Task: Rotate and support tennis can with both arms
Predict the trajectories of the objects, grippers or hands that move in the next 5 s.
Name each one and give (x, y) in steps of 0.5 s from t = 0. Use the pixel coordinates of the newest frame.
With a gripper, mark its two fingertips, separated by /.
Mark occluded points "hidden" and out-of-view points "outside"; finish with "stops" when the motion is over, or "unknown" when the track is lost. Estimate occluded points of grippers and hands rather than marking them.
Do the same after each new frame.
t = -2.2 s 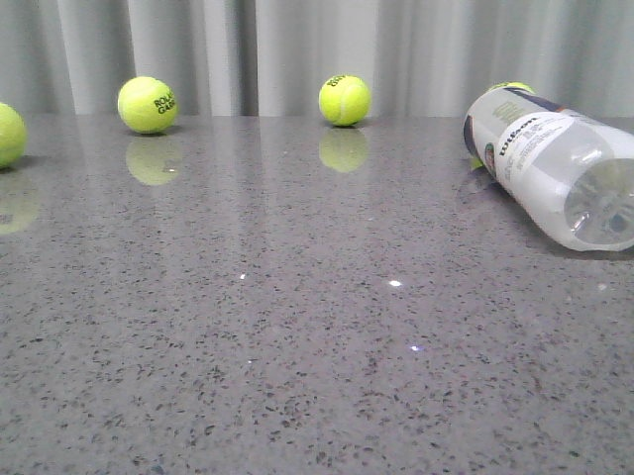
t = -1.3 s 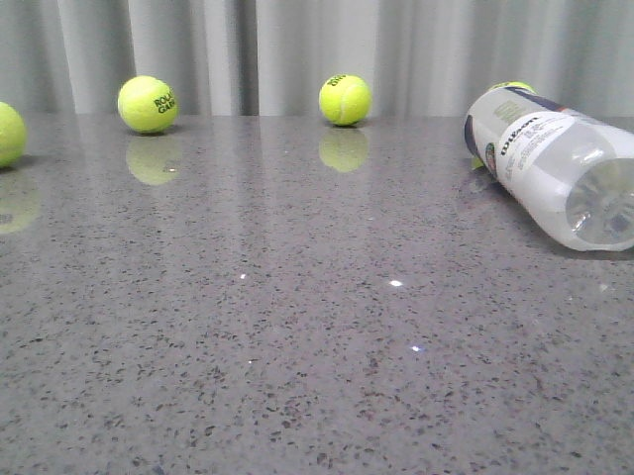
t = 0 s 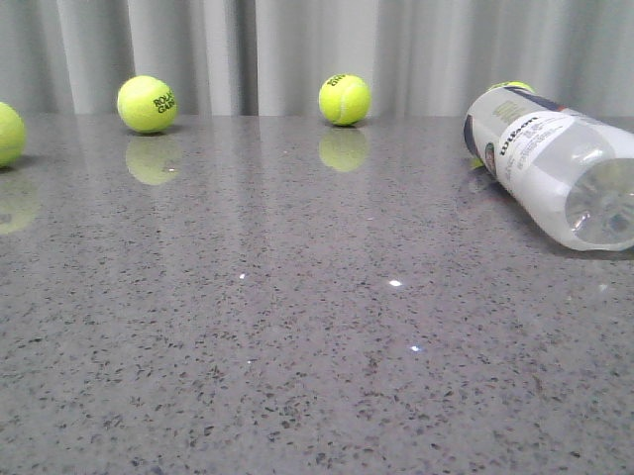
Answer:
Wilson tennis ball can: (551, 161) (551, 161) (559, 164) (534, 134) (488, 82) (442, 31) (384, 61) (374, 118) (369, 152) stops
robot's right gripper: outside outside (566, 158)/outside (540, 199)/(612, 210) (547, 182)/(612, 191) (458, 66)/(487, 51) (397, 143)/(394, 109) (382, 207)/(374, 172) (385, 222)/(376, 188) stops

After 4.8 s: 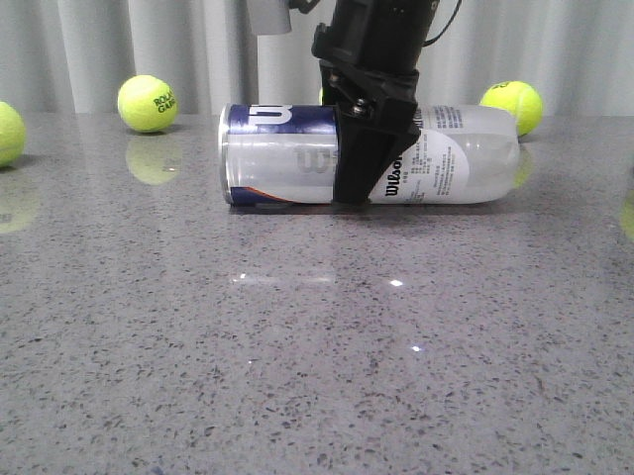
robot's right gripper: (384, 226)/(374, 186) (387, 229)/(376, 190) (391, 207)/(379, 167) (393, 204)/(381, 165) (394, 205)/(382, 165) (396, 196)/(384, 157) (400, 181)/(388, 141) (403, 171)/(392, 133) (408, 83)/(424, 55) outside outside

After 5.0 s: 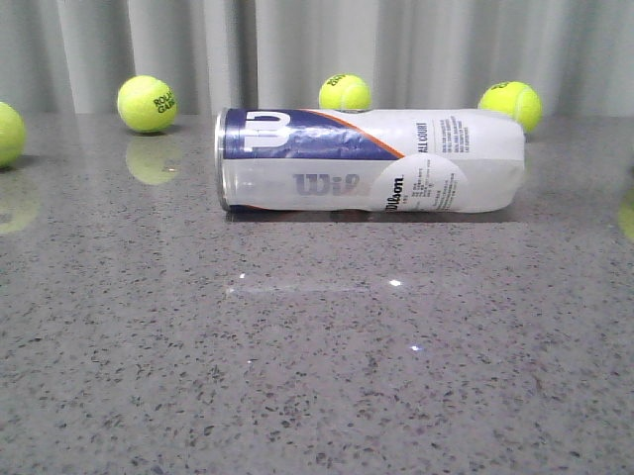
robot's left gripper: outside outside outside outside outside outside outside outside outside (132, 104)/(179, 39) (212, 159)/(248, 100)

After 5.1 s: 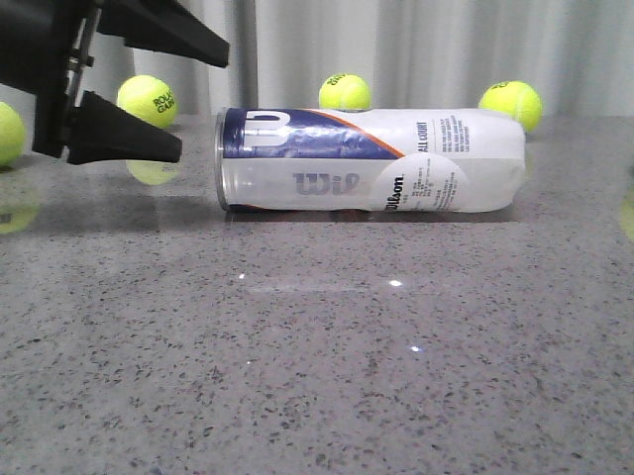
Wilson tennis ball can: (371, 160) (371, 160) (368, 117) (273, 46) (83, 26) (5, 75) (3, 93) stops
robot's left gripper: (232, 160)/(268, 102) (301, 163)/(328, 112) (326, 113)/(328, 108) outside outside outside outside outside outside outside outside

